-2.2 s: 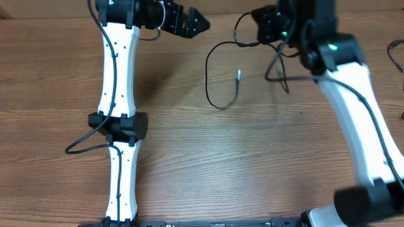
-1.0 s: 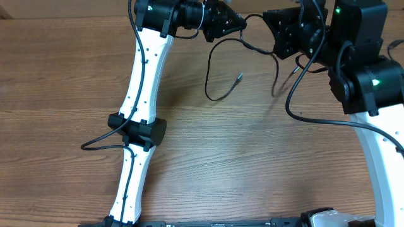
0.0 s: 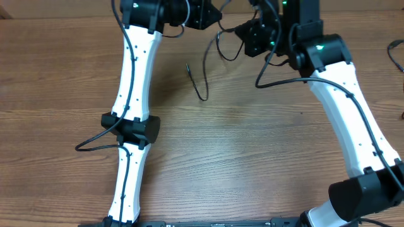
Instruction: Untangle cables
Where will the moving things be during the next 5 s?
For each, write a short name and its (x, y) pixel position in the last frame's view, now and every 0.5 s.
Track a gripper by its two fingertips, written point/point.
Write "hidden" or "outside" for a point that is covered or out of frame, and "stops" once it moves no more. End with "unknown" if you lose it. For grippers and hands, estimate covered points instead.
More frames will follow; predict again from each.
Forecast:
black USB cable: (219, 48) (225, 52) (227, 58) (253, 66) (270, 68) (270, 68) (270, 65) (267, 63) (265, 60) stops
robot's left gripper: (222, 16)/(222, 16) (229, 16)/(229, 16) (223, 20)/(223, 20) (186, 20)/(186, 20) (182, 19)/(187, 21) (176, 15)/(188, 20) (182, 10)/(206, 21) (222, 16)/(238, 36) (195, 24)/(224, 20) (205, 20)/(230, 1) (241, 15)/outside
robot's right gripper: (237, 30)/(237, 30) (236, 26)/(236, 26) (240, 19)/(240, 19) (301, 23)/(301, 23) (276, 31)/(293, 29) (271, 52)/(281, 52) (278, 42)/(278, 42) (273, 30)/(273, 30) (262, 27)/(262, 27) (264, 25)/(264, 25) (266, 25)/(266, 25)

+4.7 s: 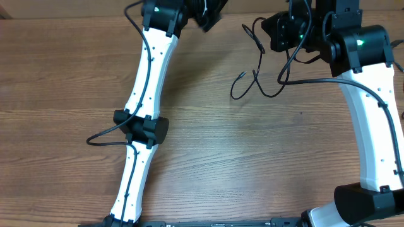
black USB cable: (262, 62) (265, 58) (270, 54) (268, 52) (262, 44) (246, 43) (231, 43) (216, 38) (221, 40) (229, 41) (238, 38)
robot's left gripper: (223, 13)/outside (246, 22)/outside (262, 17)/outside (266, 4)/outside outside outside outside outside outside outside outside
robot's right gripper: (264, 25)/(264, 25) (271, 22)/(271, 22) (276, 16)/(276, 16) (268, 16)/(268, 16) (266, 19)/(296, 12) (257, 15)/(290, 9) outside outside outside outside outside

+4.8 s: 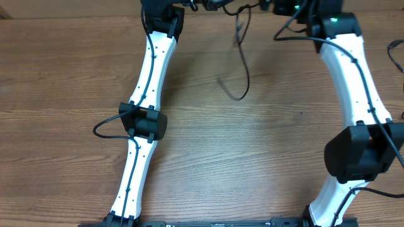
black USB cable: (240, 42) (234, 32) (235, 34) (222, 48) (215, 52) (218, 48) (217, 47) (217, 48) (220, 48) (253, 38) (330, 70)
robot's left gripper: outside outside outside outside outside outside outside outside outside outside (171, 1)/outside
robot's right gripper: outside outside/(360, 9) (340, 13)/(369, 23) (283, 10)/(306, 12) outside outside outside outside outside outside outside

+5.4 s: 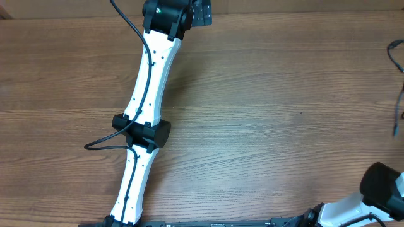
black USB cable: (400, 104) (391, 85) (385, 70) (379, 56) (373, 52) (368, 56) (364, 58) stops
robot's left gripper: (168, 14)/(201, 11) (168, 27)/(200, 25) (171, 29)/(204, 28) (173, 33)/(206, 31) (173, 33)/(206, 32) (174, 30)/(206, 29) outside (108, 8)/(150, 2) (108, 13)/(150, 8) (111, 14)/(153, 10) (120, 15)/(162, 11)
robot's right gripper: outside outside outside (403, 37)/(403, 37) (386, 43)/outside outside outside (306, 63)/(347, 39) (321, 97)/(355, 100) (316, 96)/(344, 106) (303, 103)/(332, 111)

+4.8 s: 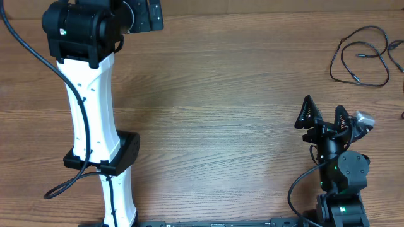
robot's left gripper: (116, 14)/(158, 10) (121, 15)/(162, 11) (126, 15)/(167, 12) (128, 16)/(168, 12) (132, 13)/(172, 15) (156, 12)/(193, 20) (144, 61)/(179, 69) (116, 108)/(152, 111) (111, 130)/(146, 131) (109, 133)/(143, 136) (109, 133)/(143, 136)
robot's right gripper: (307, 98)/(336, 106) (300, 115)/(329, 126) (297, 139)/(326, 151) stops

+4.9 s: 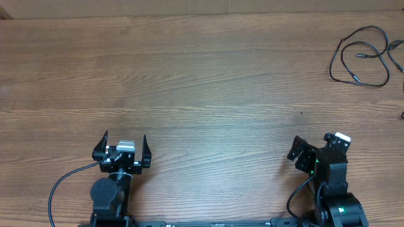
robot's right gripper: (297, 139)/(327, 151) (297, 139)/(327, 151) (305, 121)/(334, 131) (304, 122)/(333, 129) (296, 125)/(330, 127) stops

